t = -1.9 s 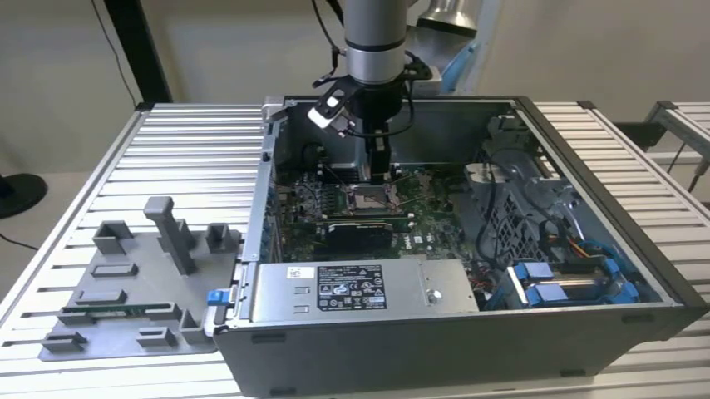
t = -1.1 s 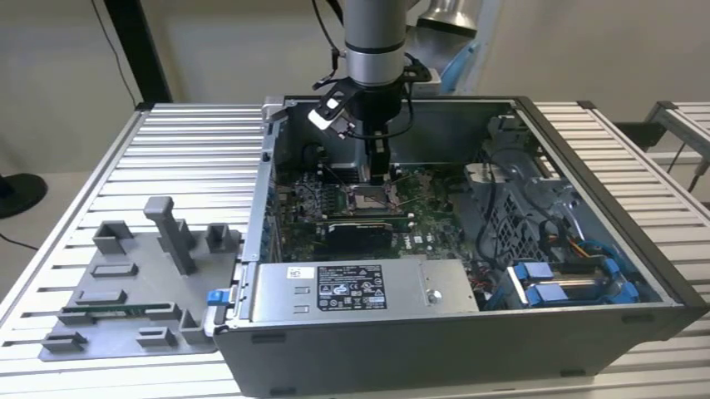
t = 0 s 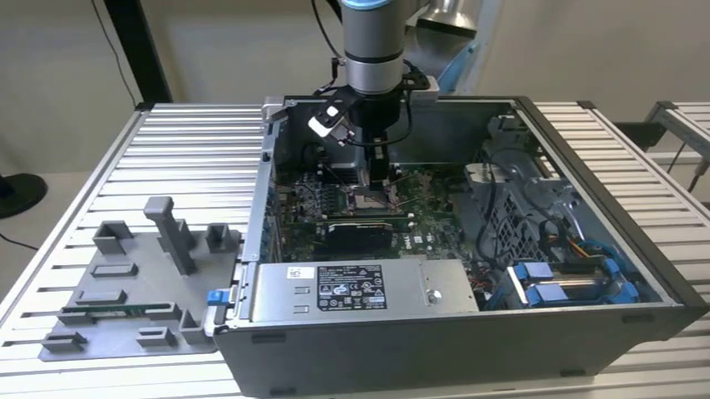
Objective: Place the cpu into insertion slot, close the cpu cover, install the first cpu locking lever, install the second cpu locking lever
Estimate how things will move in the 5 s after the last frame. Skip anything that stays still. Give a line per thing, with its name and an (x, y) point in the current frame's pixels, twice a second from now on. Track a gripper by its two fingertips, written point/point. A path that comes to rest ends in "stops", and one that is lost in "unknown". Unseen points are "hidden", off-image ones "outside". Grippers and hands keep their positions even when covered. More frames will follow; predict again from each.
gripper: (374, 181)/(374, 181) (374, 184)/(374, 184) (374, 187)/(374, 187) (373, 188)/(373, 188) (373, 191)/(373, 191) stops

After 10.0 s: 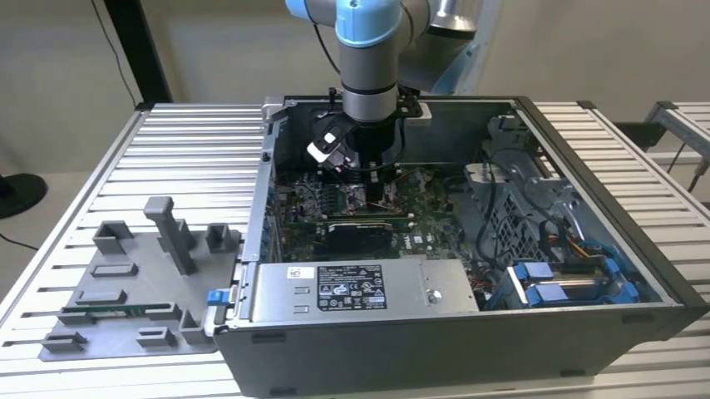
gripper: (371, 200)/(371, 200) (370, 200)/(370, 200) (371, 200)/(371, 200) (371, 200)/(371, 200) (371, 200)/(371, 200) (371, 200)/(371, 200) (370, 200)/(370, 200) (370, 200)/(370, 200) (370, 200)/(370, 200) (373, 211)/(368, 177) (375, 201)/(369, 167)

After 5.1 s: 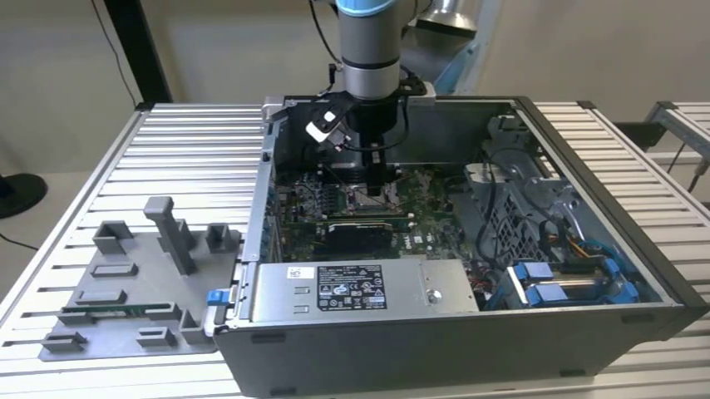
gripper: (375, 199)/(369, 165) (376, 189)/(371, 155) (377, 184)/(371, 151) (374, 173)/(374, 173) (374, 173)/(374, 173) (374, 173)/(374, 173) (380, 173)/(380, 173) (390, 173)/(390, 173) (401, 173)/(401, 173) (411, 173)/(411, 173) (422, 173)/(422, 173)

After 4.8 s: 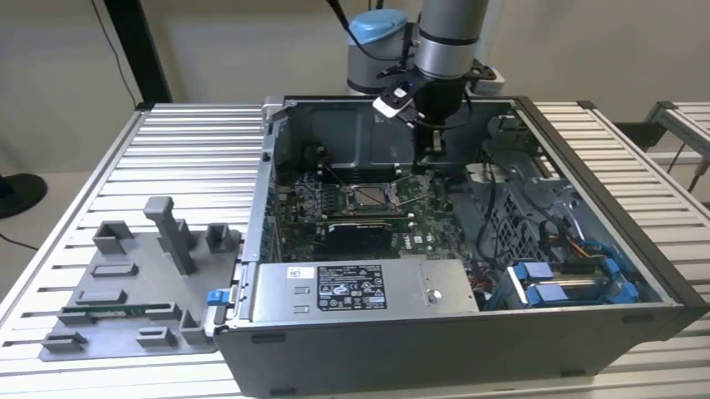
gripper: (418, 173)/(418, 173) (429, 173)/(429, 173) (437, 176)/(437, 176) (439, 179)/(439, 179) (442, 182)/(442, 182) (439, 184)/(439, 184) (437, 187)/(437, 187) (435, 189)/(435, 189) (430, 188)/(430, 188) (428, 187)/(428, 187) (425, 186)/(425, 186)

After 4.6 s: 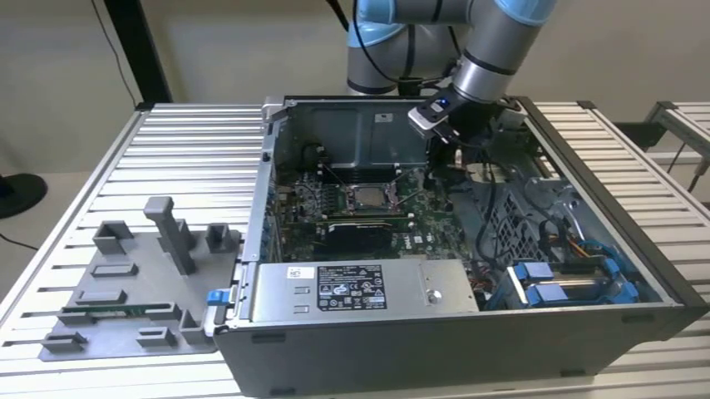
metal CPU cover frame: (408, 185) (405, 184) (402, 183) (399, 183) (395, 182) (391, 182) (383, 188) (372, 197) stops
gripper: (428, 187)/(428, 187) (424, 186)/(424, 186) (419, 186)/(419, 186) (414, 184)/(414, 184) (407, 184)/(407, 184) (401, 184)/(401, 184) (395, 185)/(395, 185) (387, 185)/(387, 185) (383, 185)/(383, 185) (374, 185)/(374, 185) (368, 183)/(368, 183)

